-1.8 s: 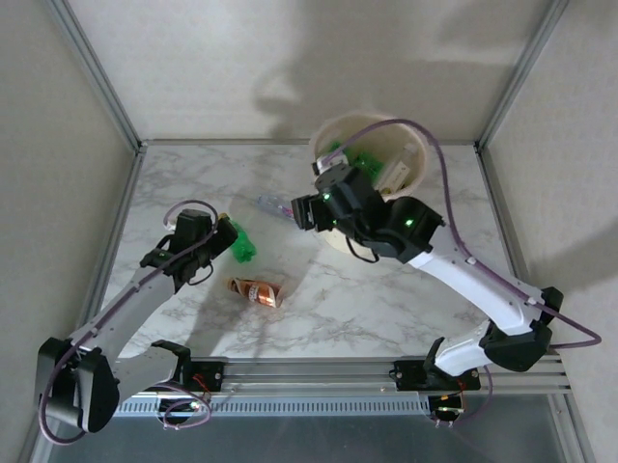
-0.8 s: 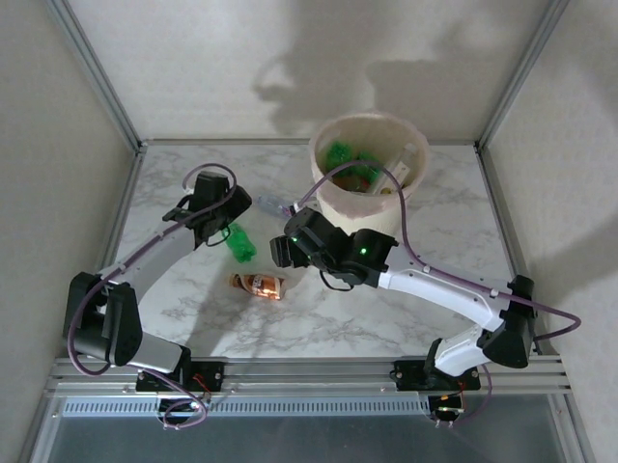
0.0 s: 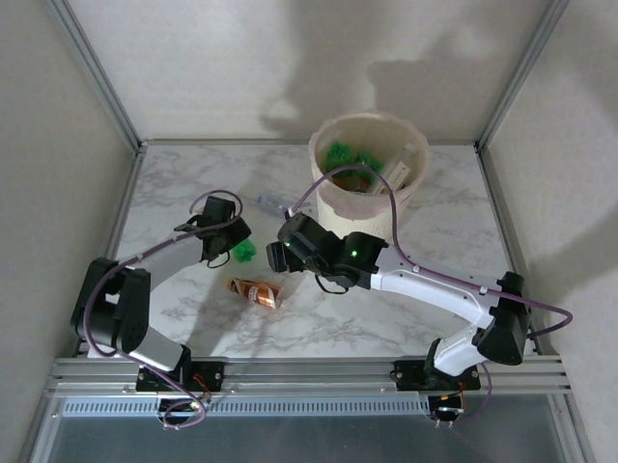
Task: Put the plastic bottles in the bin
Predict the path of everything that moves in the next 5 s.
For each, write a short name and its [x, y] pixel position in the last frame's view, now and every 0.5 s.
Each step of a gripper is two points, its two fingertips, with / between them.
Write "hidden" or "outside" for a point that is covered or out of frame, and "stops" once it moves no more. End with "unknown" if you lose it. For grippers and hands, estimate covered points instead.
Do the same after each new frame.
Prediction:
green bottle with yellow cap: [238, 239] [231, 241] [227, 239] [257, 153] [341, 132] [357, 158] [353, 173] stops
robot's left gripper: [219, 245]/[241, 230] [222, 249]/[241, 237] [223, 242]/[239, 232] [249, 161]/[268, 153] [332, 135]/[354, 130] [354, 142]/[384, 138] [340, 140]/[378, 135] [211, 181]/[238, 160] [253, 208]/[276, 195] [264, 206]/[287, 193] [267, 208]/[289, 196]
robot's right gripper: [275, 251]/[305, 244] [275, 253]/[305, 246] [281, 245]/[311, 240] [334, 219]/[365, 223] [378, 223]/[409, 232] [387, 228]/[417, 239] [378, 229]/[408, 236] [335, 230]/[365, 231] [313, 239]/[343, 237] [309, 246]/[339, 243] [308, 246]/[337, 244]

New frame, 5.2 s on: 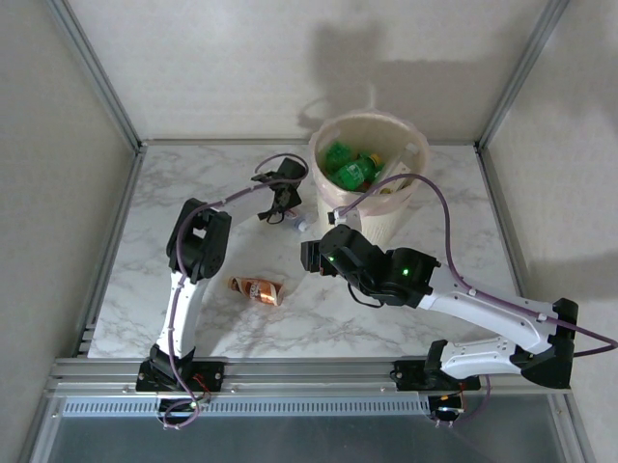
clear water bottle: [286, 209] [282, 211] [281, 157] [279, 103] [343, 129] [390, 174] [382, 180] hidden hidden hidden [377, 185]
robot's left gripper: [266, 209]/[289, 199] [267, 212]/[283, 206] [261, 201]/[276, 194] [261, 99]/[278, 86] [342, 124]/[359, 116] [346, 133]/[377, 123] [271, 118]/[312, 108] [209, 184]/[241, 171] [201, 209]/[226, 194] [205, 224]/[229, 210] [206, 226]/[230, 212]
robot's right gripper: [308, 247]/[338, 244] [311, 245]/[341, 243] [322, 239]/[353, 239] [357, 233]/[387, 237] [373, 241]/[403, 247] [371, 243]/[401, 249] [359, 215]/[393, 219] [315, 193]/[352, 190] [355, 174]/[379, 179] [380, 154]/[401, 160] [379, 165]/[397, 170]

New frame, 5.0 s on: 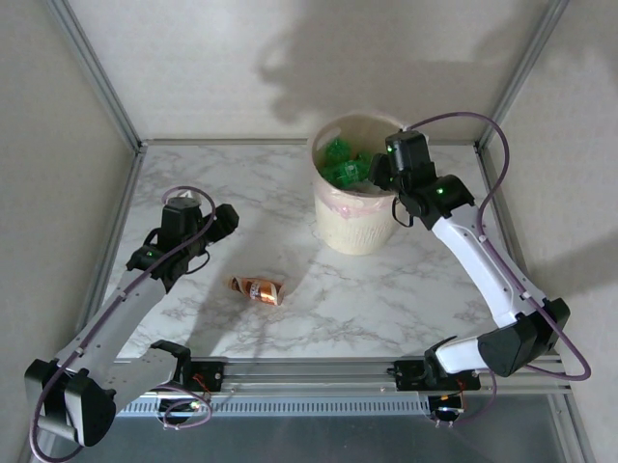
orange-brown bottle: [257, 289] [257, 289] [256, 290] [255, 291] [254, 294] [261, 288] [268, 281] [278, 256] [308, 183] [343, 130] [369, 132]
robot's left gripper: [206, 226]/[230, 212] [200, 227]/[224, 211] [189, 239]/[213, 218] [188, 245]/[211, 224] [189, 246]/[211, 226] [190, 245]/[212, 226] [204, 245]/[224, 228] [216, 243]/[237, 228] [219, 243]/[241, 229] [227, 244]/[249, 232] [226, 243]/[249, 231]
robot's right gripper: [379, 165]/[397, 170] [300, 193]/[335, 187] [249, 284]/[280, 264] [242, 304]/[268, 280] [243, 304]/[262, 285] [250, 298]/[266, 286] [259, 282]/[277, 274] [269, 258]/[289, 254] [286, 189]/[308, 189] [329, 119]/[349, 126] [351, 132]/[375, 144]

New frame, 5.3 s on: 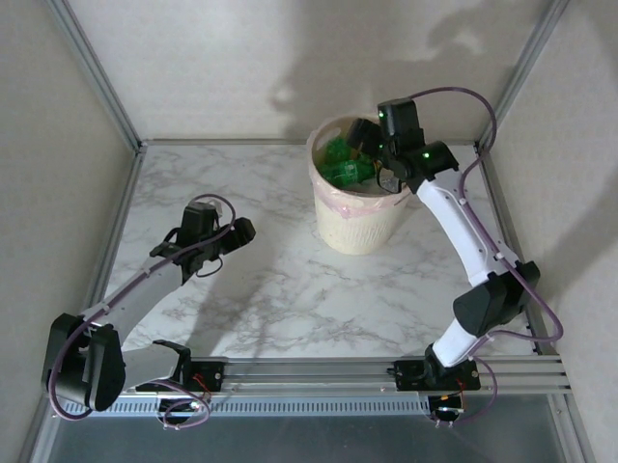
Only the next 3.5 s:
robot's left gripper: [226, 241]/[249, 229] [221, 223]/[246, 211] [190, 205]/[221, 191] [162, 237]/[196, 221] [156, 243]/[189, 228] [164, 232]/[197, 220] stops
robot's right gripper: [357, 134]/[387, 150] [384, 126]/[412, 140] [404, 190]/[440, 205] [435, 251]/[467, 271] [444, 245]/[478, 261] [420, 226]/[453, 233] [419, 221]/[452, 227] [419, 221]/[452, 227]

